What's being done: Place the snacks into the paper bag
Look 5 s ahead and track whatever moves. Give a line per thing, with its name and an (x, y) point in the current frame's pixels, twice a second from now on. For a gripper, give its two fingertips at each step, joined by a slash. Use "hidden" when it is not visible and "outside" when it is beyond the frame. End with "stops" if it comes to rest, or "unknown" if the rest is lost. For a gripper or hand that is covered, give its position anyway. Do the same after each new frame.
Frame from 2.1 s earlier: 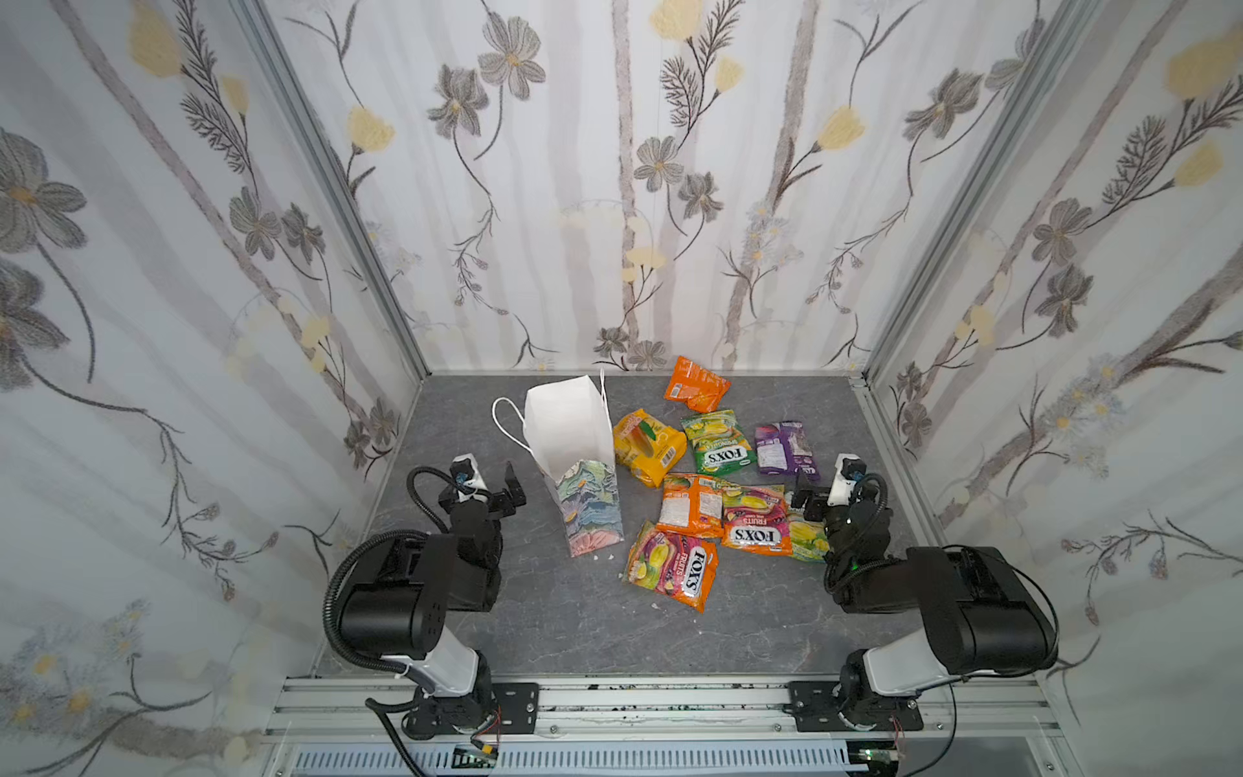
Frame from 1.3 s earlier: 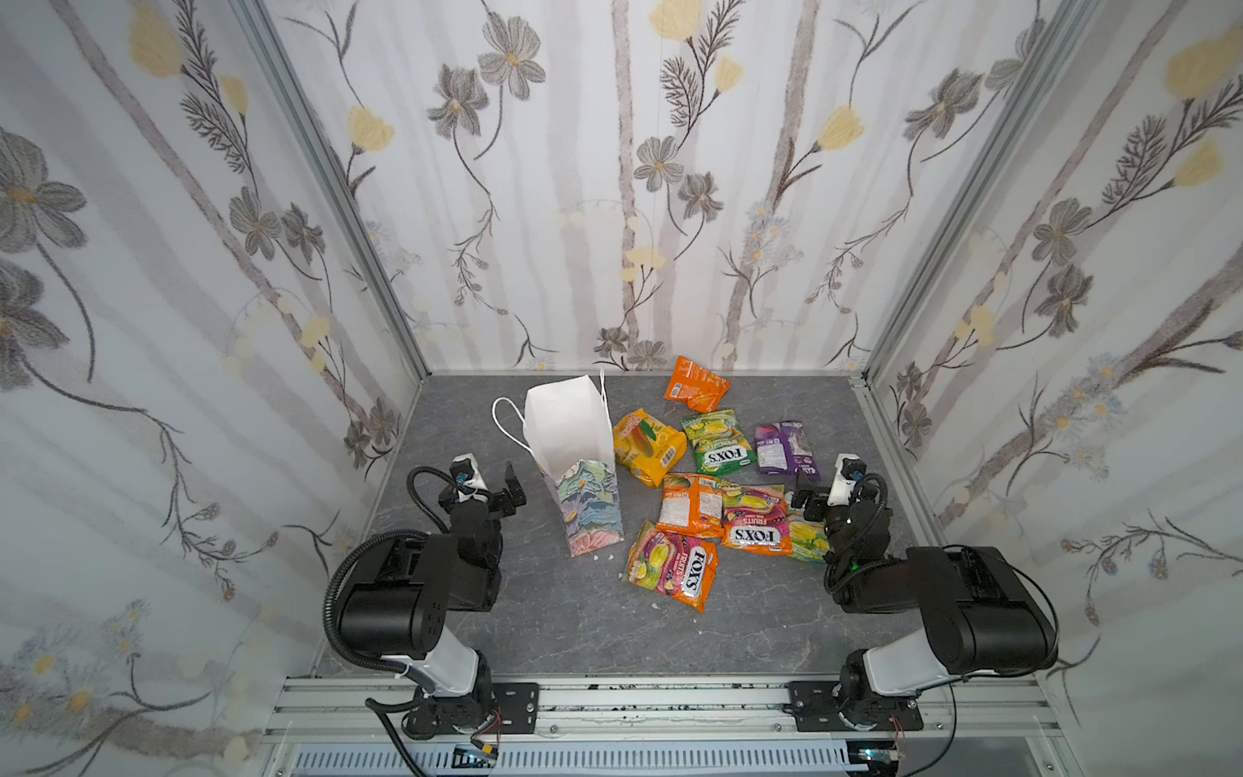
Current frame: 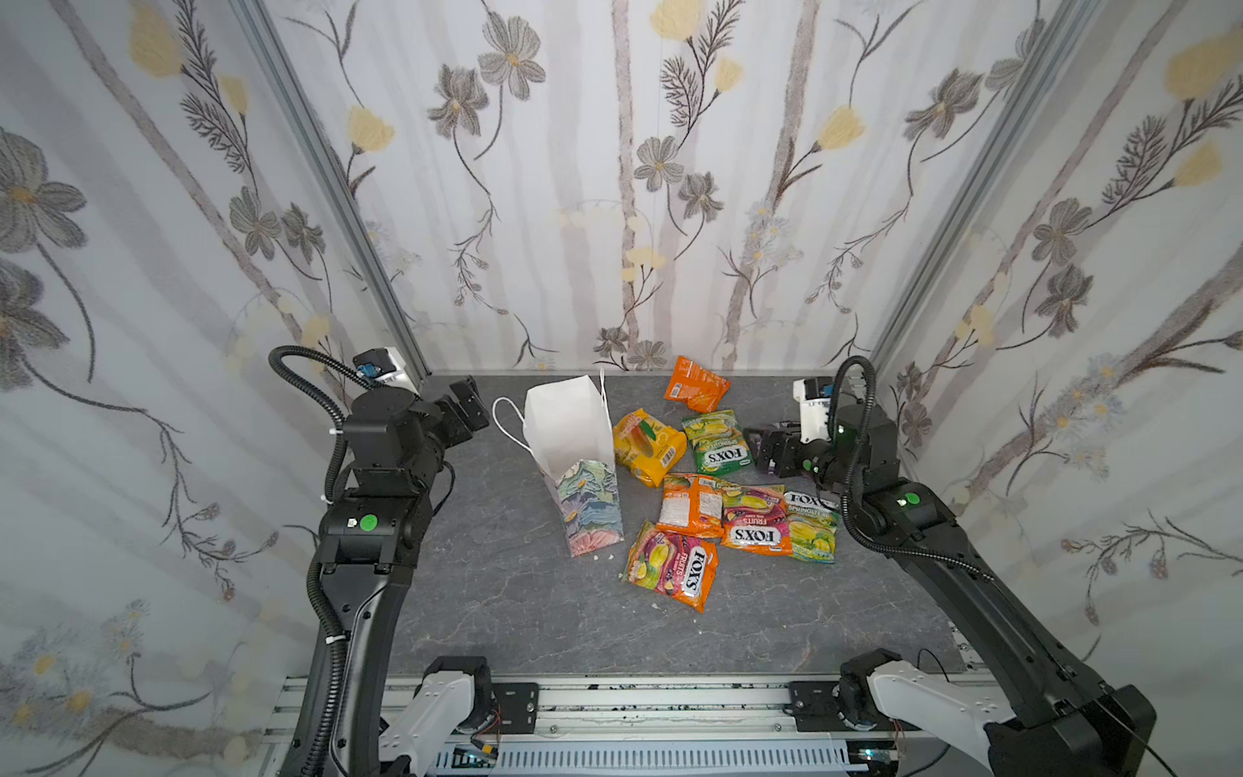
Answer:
orange Fox's candy packet: (691, 505) (691, 505) (691, 505) (691, 505) (691, 505) (687, 506) (683, 504) (682, 497) (680, 494) (688, 475) (695, 454)
robot's left gripper: (408, 406)/(468, 381) (435, 415)/(494, 398) (440, 414)/(498, 400) (441, 409)/(499, 394) (454, 414)/(509, 399) (453, 406)/(508, 391) (455, 405)/(510, 392) (484, 410)/(518, 404) (493, 407)/(507, 404) stops
robot's right gripper: (743, 433)/(784, 429) (683, 545)/(717, 527) (683, 544)/(715, 529) (685, 539)/(709, 521) (701, 535)/(721, 518) (705, 537)/(717, 527) (703, 528)/(704, 527) (705, 513)/(707, 513) (707, 498)/(708, 498) (711, 480)/(713, 479) (713, 450)/(715, 449)

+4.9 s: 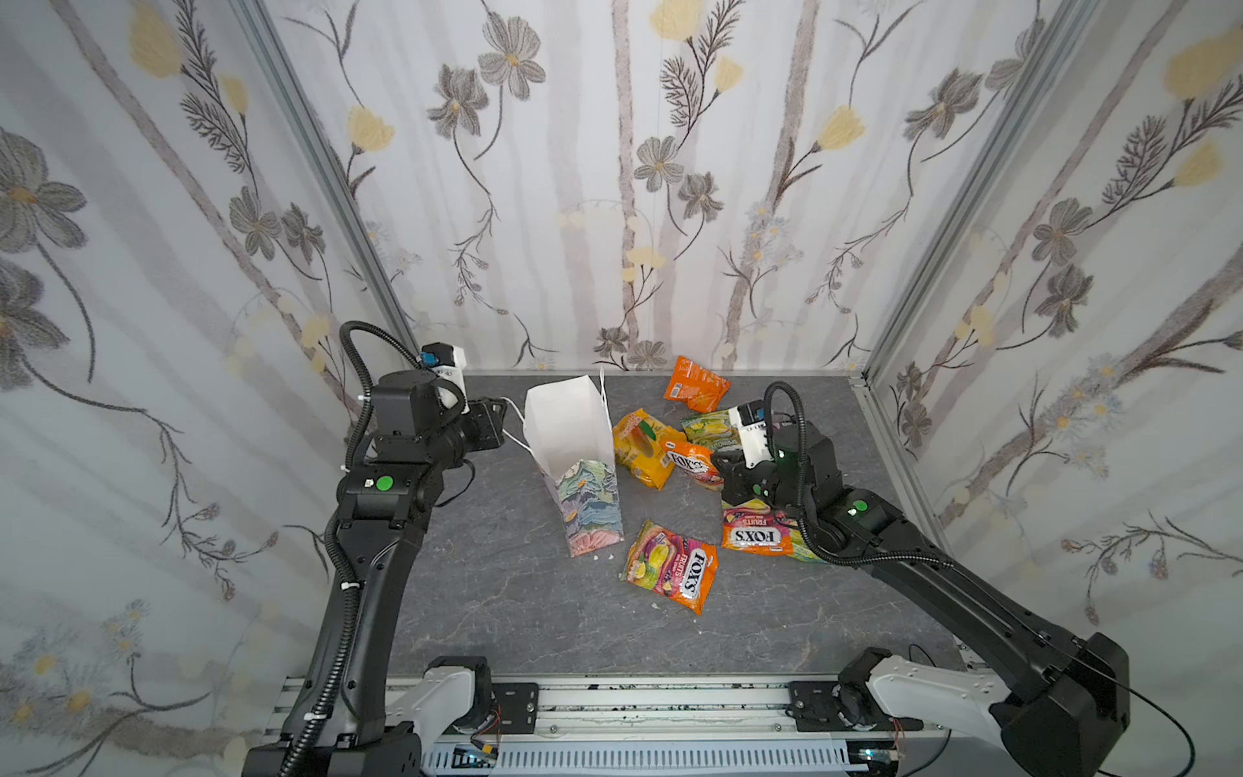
orange Fox's candy packet: (693, 460) (700, 436) (693, 423) (675, 393) (639, 365) (606, 364) (569, 375) (577, 392) (562, 406) (557, 416) (566, 427)
robot's right gripper: (711, 458)/(713, 458) (720, 431)/(721, 431) (716, 409)/(717, 408) (701, 367)/(703, 367) (665, 335)/(667, 335) (615, 324)/(616, 324) (573, 315)/(575, 315) (561, 342)/(562, 341) (554, 356)/(555, 356) (552, 368)/(553, 367) (548, 378)/(549, 377)

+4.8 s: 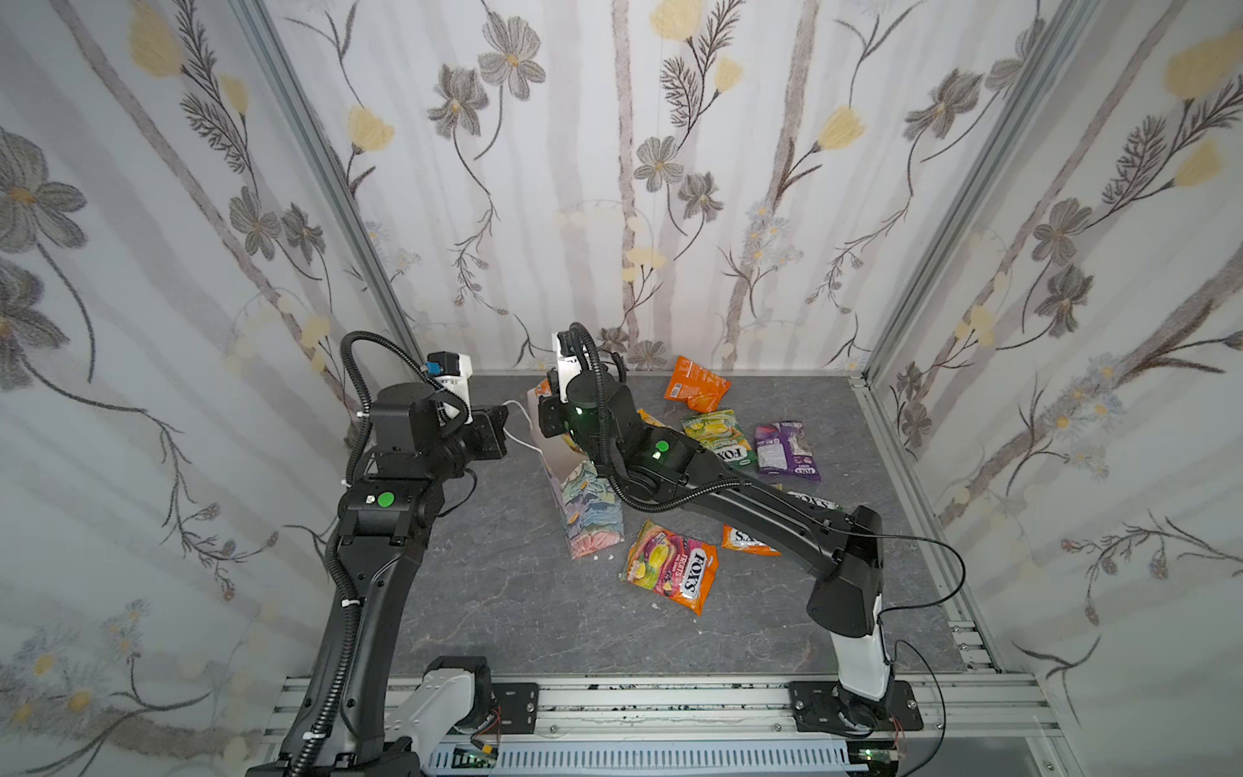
orange Fox's candy packet: (565, 423) (567, 431) (561, 437) (569, 456) (571, 467) (571, 476) stops
robot's right gripper: (549, 374)/(551, 374) (545, 383)/(547, 382) (544, 390)/(546, 389) (538, 385)/(551, 381) (555, 370)/(569, 364) (667, 408)/(682, 406) (705, 508)/(723, 507) (700, 557)/(724, 554) stops

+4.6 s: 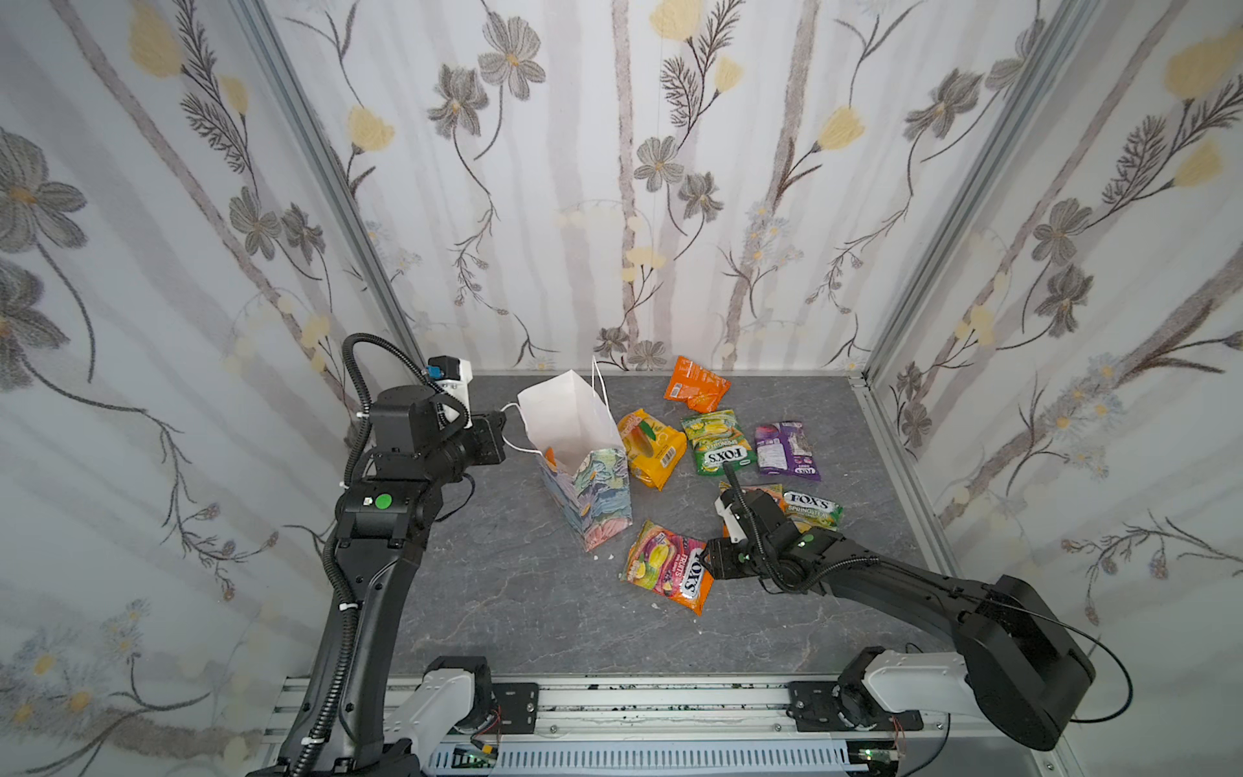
robot's right gripper: (700, 561)/(724, 558) (697, 559)/(721, 558) (695, 560)/(716, 559) (699, 554)/(705, 554) (704, 546)/(706, 546) (705, 529)/(706, 529) (701, 510)/(705, 510) (681, 538)/(712, 528) (679, 555)/(706, 542) (681, 556)/(700, 548) (689, 559)/(695, 557)

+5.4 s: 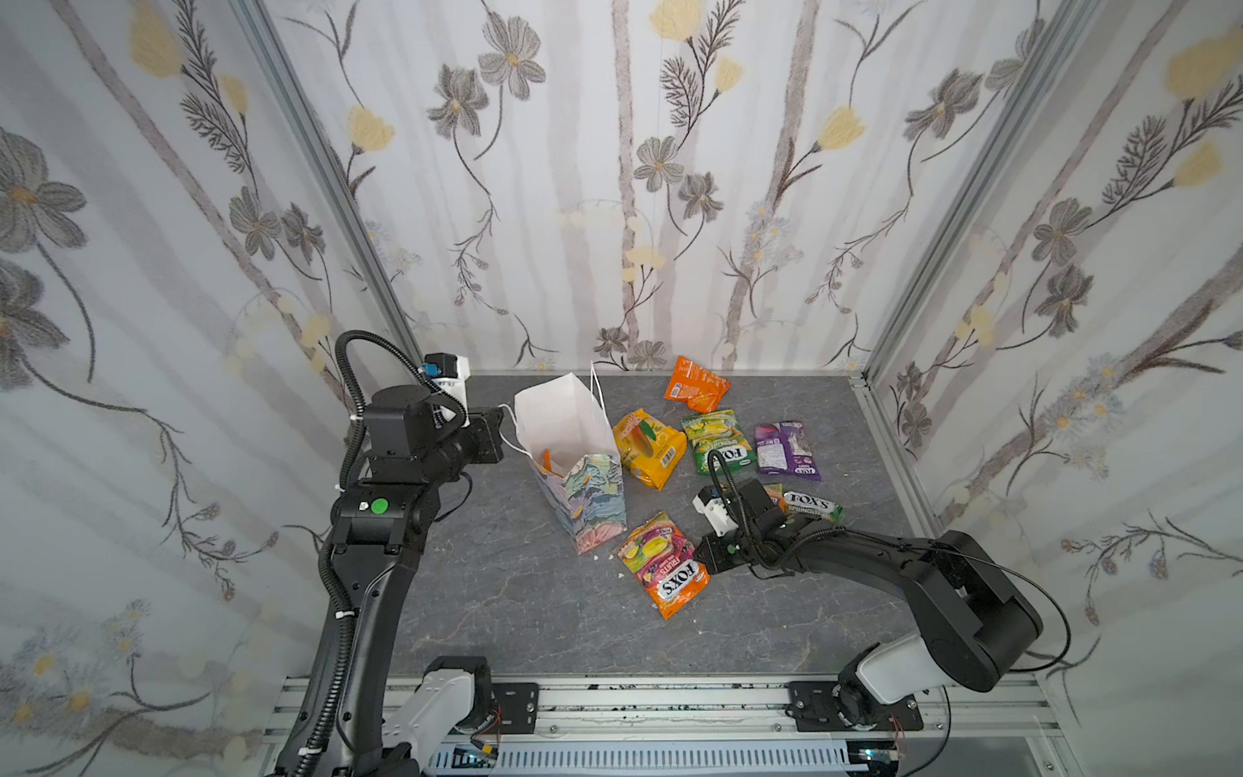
orange Fox's candy packet: (664, 565) (675, 536) (684, 511) (682, 496) (661, 462) (631, 441) (589, 441) (576, 431) (580, 415) (589, 412) (596, 422)
robot's right gripper: (695, 558)/(695, 558) (691, 528)/(691, 527) (689, 499)/(690, 499) (682, 478)/(683, 477) (665, 444)/(666, 443) (631, 414)/(632, 413) (580, 421)/(581, 420) (568, 386)/(569, 385) (579, 385)/(580, 384) (588, 386)/(589, 385) (584, 394)/(585, 393)

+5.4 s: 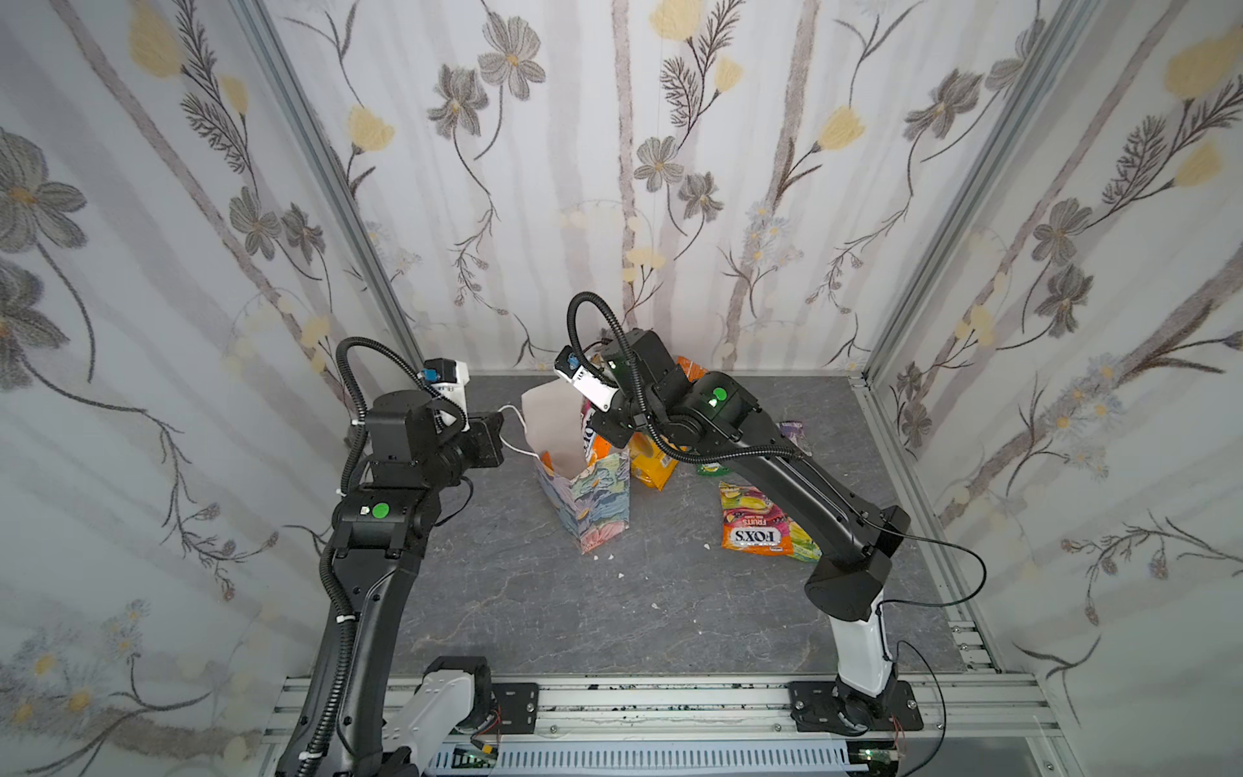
orange Fox's candy packet: (600, 431) (600, 455) (590, 474) stops
robot's right gripper: (594, 401)/(594, 400) (602, 410)/(603, 409) (601, 412)/(604, 406) (590, 416)/(599, 402) (585, 402)/(598, 386) (628, 402)/(647, 385) (715, 412)/(745, 406) (766, 478)/(796, 493) (776, 525)/(799, 550) (776, 535)/(794, 562) (769, 536)/(787, 564)

